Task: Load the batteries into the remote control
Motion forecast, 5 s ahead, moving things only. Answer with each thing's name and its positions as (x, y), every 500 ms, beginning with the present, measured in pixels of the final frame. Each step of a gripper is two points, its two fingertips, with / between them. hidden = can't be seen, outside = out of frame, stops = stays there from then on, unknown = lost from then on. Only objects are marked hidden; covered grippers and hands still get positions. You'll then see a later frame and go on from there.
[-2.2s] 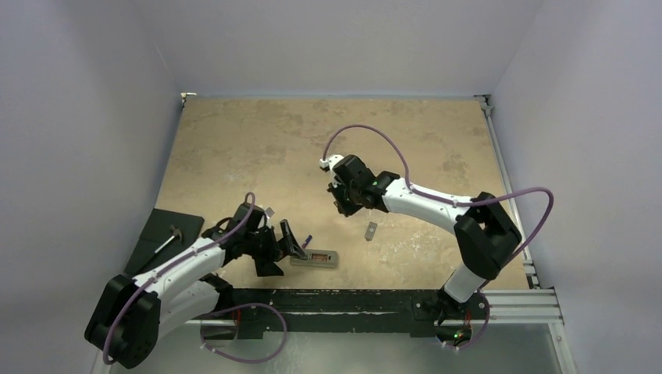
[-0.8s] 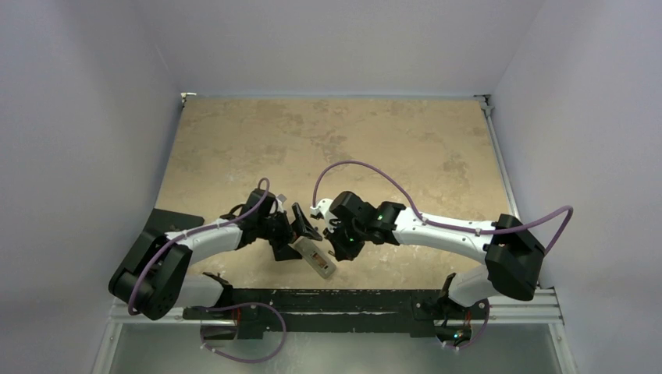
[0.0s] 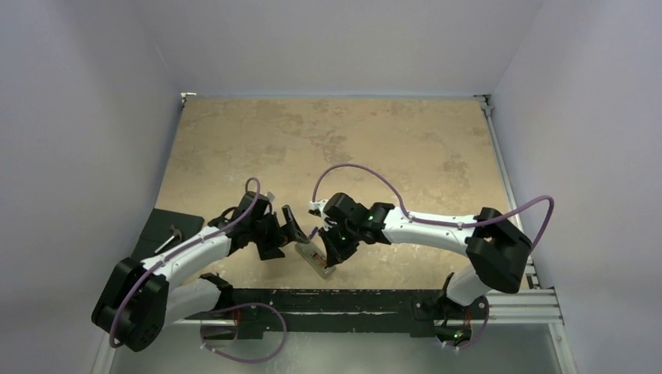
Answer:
robot's right gripper: (330, 263)/(330, 263) (325, 267)/(325, 267) (323, 267)/(323, 266) (323, 266)/(324, 266) (321, 265)/(324, 263) (320, 267)/(323, 264) (319, 268)/(324, 264) (317, 264)/(324, 259) stops

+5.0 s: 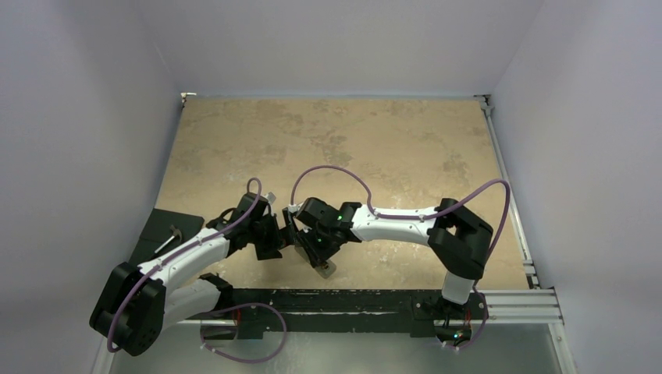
robot's left gripper: (282, 254)/(306, 243) (282, 254)/(306, 243) (281, 252)/(305, 242) (285, 242)/(304, 236) (296, 235)/(309, 231) (297, 242)/(309, 239) (297, 246)/(308, 243) (298, 251)/(308, 248) stops
robot's right gripper: (313, 265)/(320, 260) (313, 265)/(320, 259) (312, 260)/(319, 254) (325, 263)/(331, 258) (327, 264)/(334, 260) (326, 265)/(333, 261) (327, 266)/(334, 262) (330, 267)/(337, 263) (330, 267)/(338, 263) (324, 264)/(332, 259) (324, 267)/(331, 261)

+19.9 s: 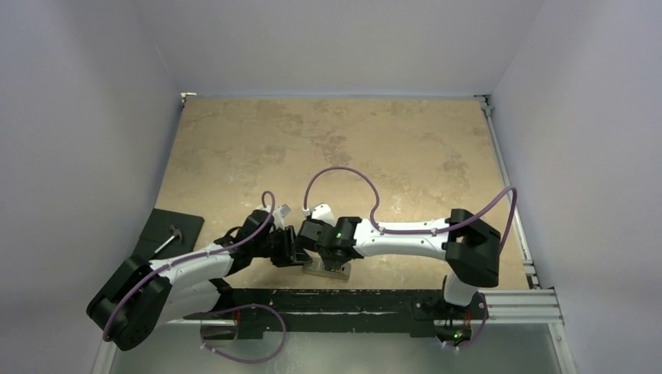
robot's left gripper: (304, 261)/(311, 260) (299, 256)/(309, 254) (310, 244)/(316, 243) (320, 245)/(321, 245) (318, 252)/(319, 252) (313, 258)/(314, 258) (310, 267)/(311, 267) (315, 274)/(316, 274) (309, 271)/(310, 271) (297, 259)/(300, 258) (282, 254)/(299, 252)
robot's right gripper: (332, 261)/(338, 258) (340, 263)/(340, 263) (342, 278)/(342, 278) (338, 283)/(338, 283) (338, 280)/(338, 280) (335, 271)/(335, 271) (335, 259)/(335, 259) (325, 251)/(325, 251) (320, 247)/(320, 247) (315, 235)/(324, 231) (309, 216)/(321, 209)

